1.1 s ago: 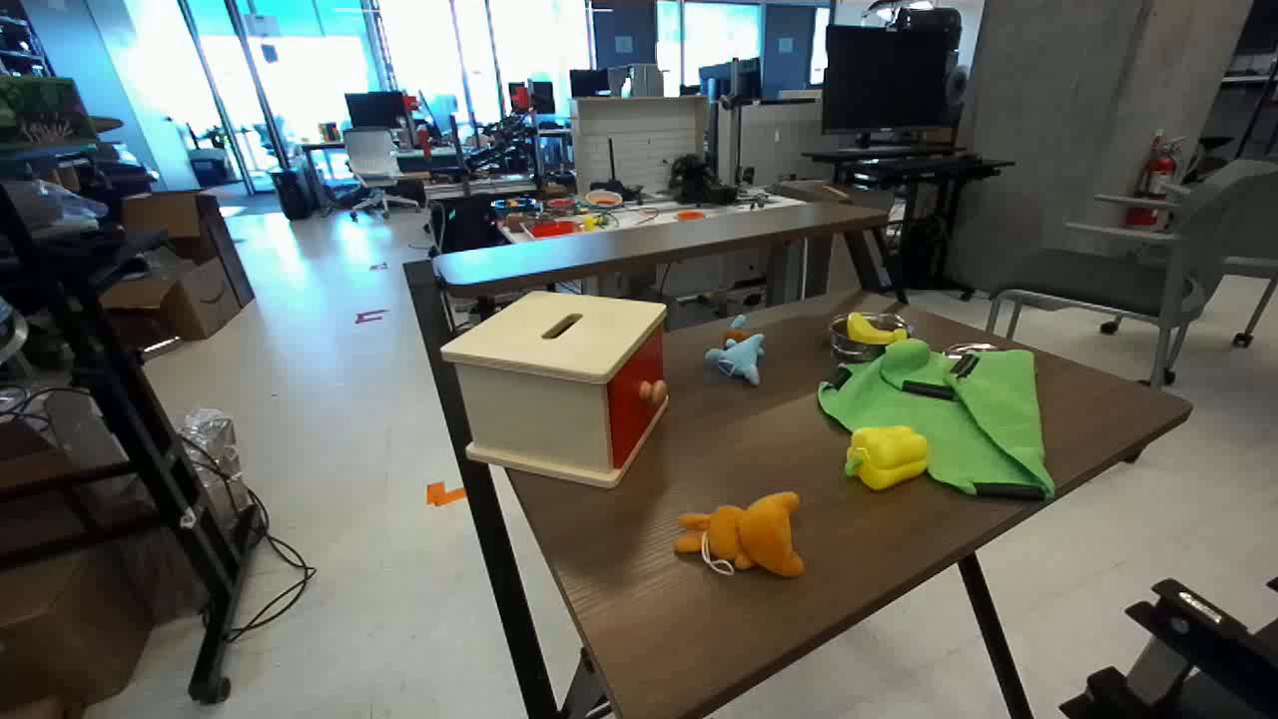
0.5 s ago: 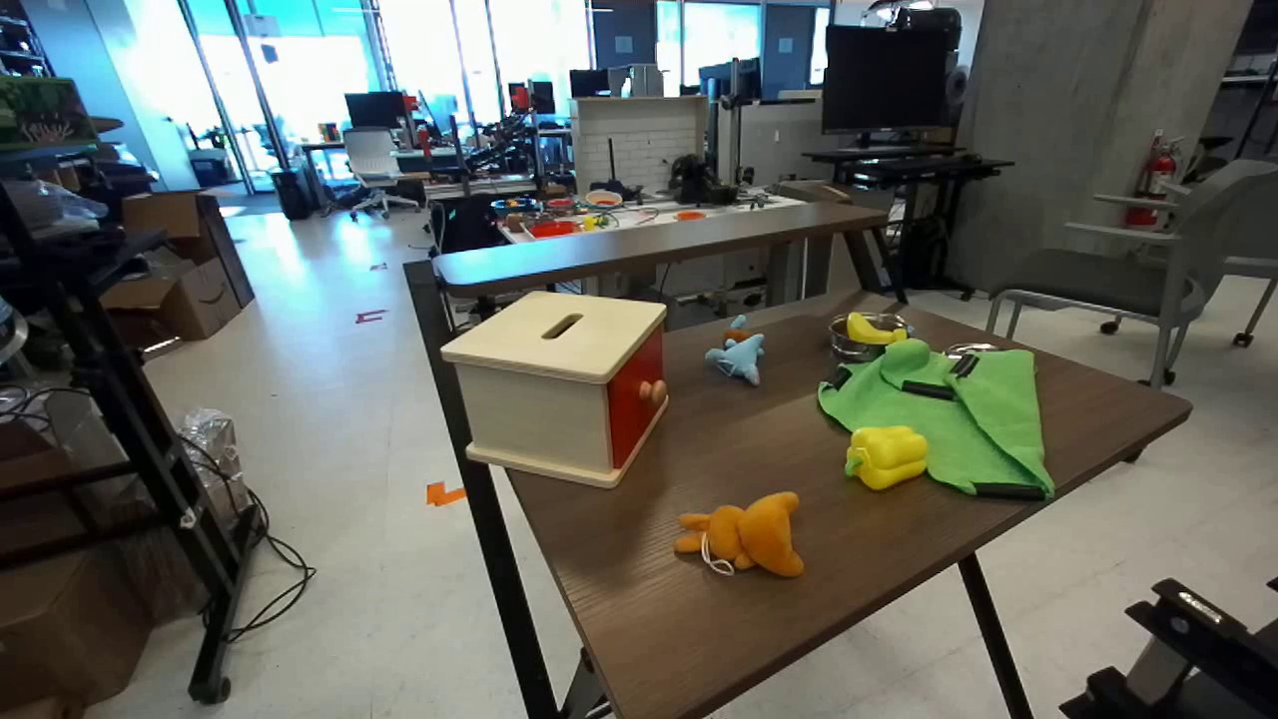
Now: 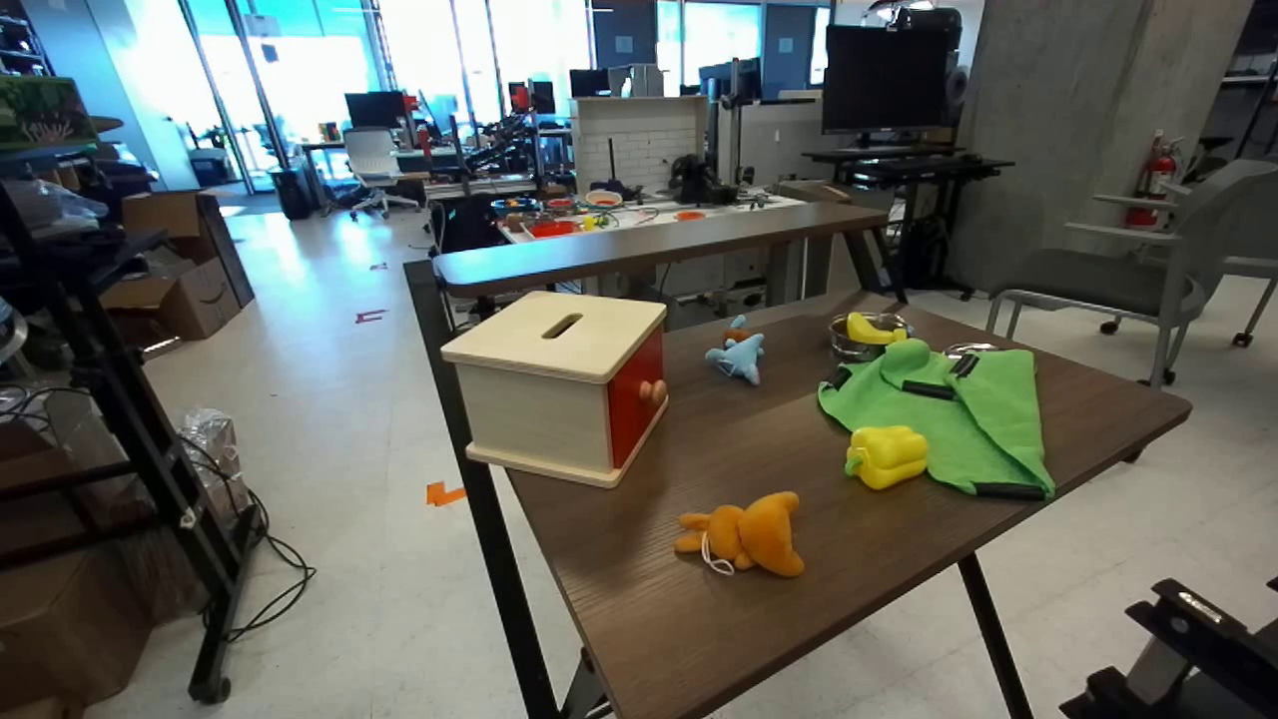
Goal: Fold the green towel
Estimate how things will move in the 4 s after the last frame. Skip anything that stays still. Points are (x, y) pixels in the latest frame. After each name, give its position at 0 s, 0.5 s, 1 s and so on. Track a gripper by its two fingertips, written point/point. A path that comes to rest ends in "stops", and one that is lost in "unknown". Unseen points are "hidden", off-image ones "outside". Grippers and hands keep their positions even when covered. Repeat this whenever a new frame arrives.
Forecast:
yellow toy bell pepper: (887, 455) (887, 455) (887, 455) (887, 455) (879, 460) (868, 467) (862, 473) stops
robot gripper: outside outside (1135, 459)/(1091, 380) (1049, 526)/(1014, 447) (1011, 545)/(988, 498) (1006, 539)/(994, 521) (979, 440)/(977, 432) (955, 292)/(946, 281) (944, 286)/(924, 267)

